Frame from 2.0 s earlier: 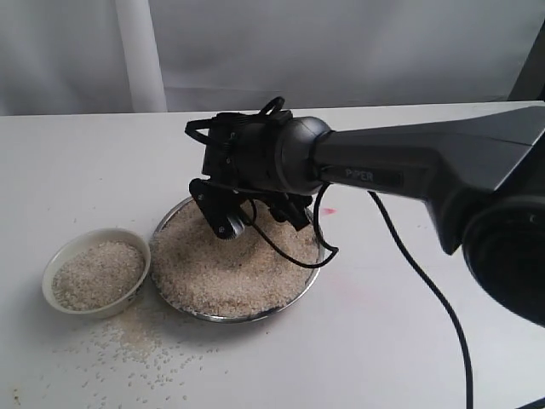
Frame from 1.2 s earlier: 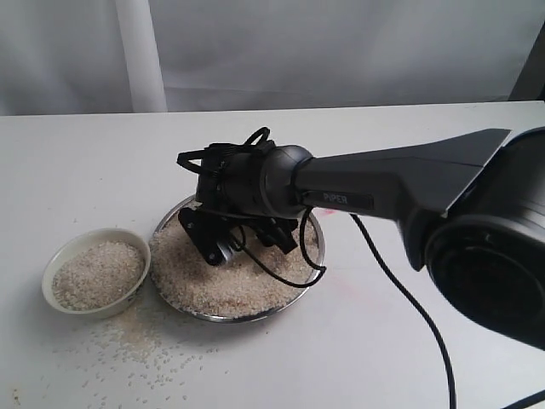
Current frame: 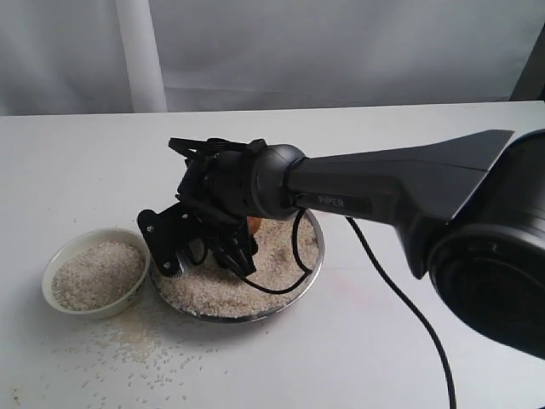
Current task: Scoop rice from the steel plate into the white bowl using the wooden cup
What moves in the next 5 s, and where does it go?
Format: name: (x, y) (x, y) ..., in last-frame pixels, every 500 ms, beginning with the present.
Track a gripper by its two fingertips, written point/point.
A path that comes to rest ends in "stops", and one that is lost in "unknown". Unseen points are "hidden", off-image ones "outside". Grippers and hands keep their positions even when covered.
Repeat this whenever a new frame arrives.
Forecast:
brown wooden cup: (235, 232) (228, 233) (225, 233) (217, 230) (206, 225) (192, 222) (162, 223) (125, 219) (112, 203) (122, 196) (116, 196)
robot's right gripper: (230, 252)/(207, 208) (221, 260)/(201, 213) (217, 267)/(205, 218) (205, 264)/(200, 216) (188, 257)/(190, 210) (177, 255)/(175, 207) (172, 247)/(169, 196) (98, 260)/(90, 197) (98, 240)/(83, 178) (126, 231)/(98, 177) (120, 234)/(83, 185)

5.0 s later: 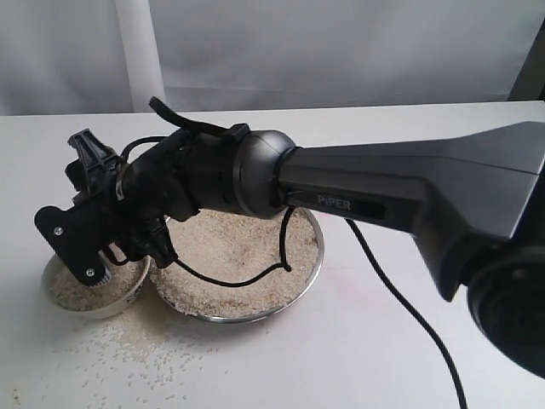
brown wooden cup: (116, 196) (107, 196) (102, 197) (97, 197) (92, 198) (177, 189) (262, 181) hidden hidden hidden hidden
robot's right gripper: (120, 234)/(83, 185) (123, 227)/(77, 185) (122, 221)/(66, 188) (116, 219)/(55, 193) (114, 222)/(57, 189) (273, 165)/(245, 112) (273, 206)/(242, 166) (269, 217)/(237, 181) (265, 225)/(233, 189) (239, 240)/(206, 203) (227, 250)/(193, 212)

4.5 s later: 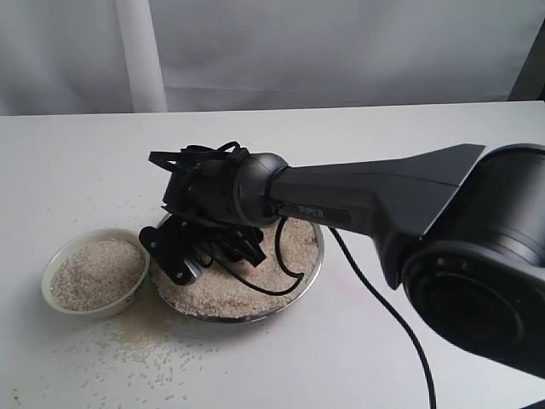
brown wooden cup: hidden hidden hidden (216, 236) (208, 231) (202, 230) (192, 228) (181, 226) (158, 227) (128, 207) (120, 199)
robot's right gripper: (239, 240)/(206, 203) (227, 250)/(193, 212) (216, 261)/(186, 219) (212, 265)/(193, 218) (195, 264)/(186, 214) (188, 263)/(186, 213) (186, 271)/(187, 223) (168, 245)/(165, 193) (146, 266)/(137, 209) (123, 244)/(111, 186) (116, 238)/(90, 183)

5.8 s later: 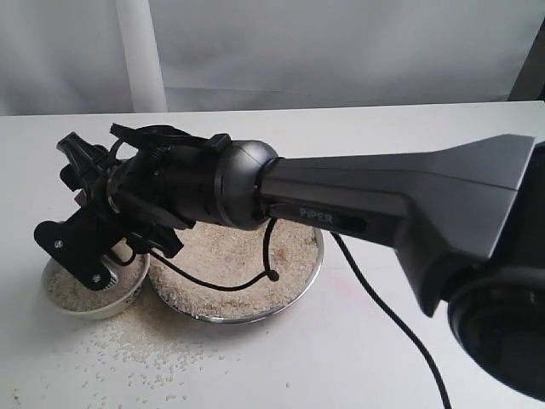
brown wooden cup: (111, 196) (102, 213) (101, 209) (95, 204) hidden hidden (199, 105) (283, 111) (351, 118) (377, 166) (400, 204)
robot's right gripper: (129, 225)/(84, 182) (124, 239)/(73, 204) (127, 231)/(69, 205) (121, 226)/(61, 200) (103, 221)/(48, 181) (75, 126)/(69, 31) (118, 158)/(125, 67) (288, 126)/(319, 58) (312, 134)/(355, 85) (361, 169)/(405, 131) (356, 220)/(392, 191)

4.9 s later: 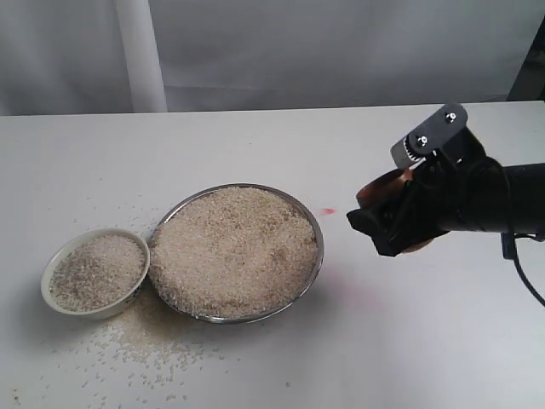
brown wooden cup: (397, 210) (408, 188) (407, 193) (408, 193) (399, 207) (399, 216) (398, 221) (403, 228) (407, 235) stops
robot's right gripper: (354, 221)/(390, 189) (363, 192)/(398, 168) (365, 198)/(401, 175) (368, 199)/(403, 178) (361, 212)/(395, 191) (362, 222)/(396, 200) (360, 227)/(395, 204) (359, 230)/(397, 205) (361, 230)/(403, 202) (365, 205)/(410, 174) (421, 98)/(458, 74)

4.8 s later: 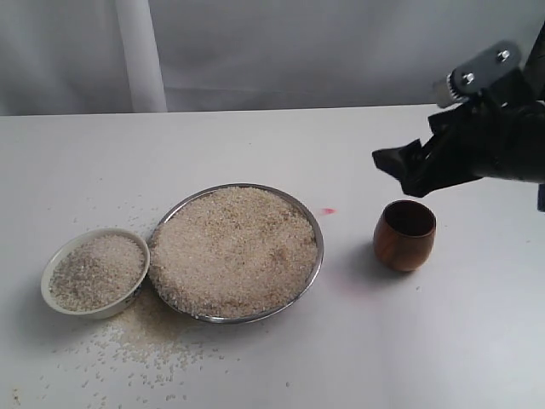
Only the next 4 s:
robot's right gripper: (380, 155)/(430, 121) (523, 24)/(525, 23) outside outside outside outside outside outside outside

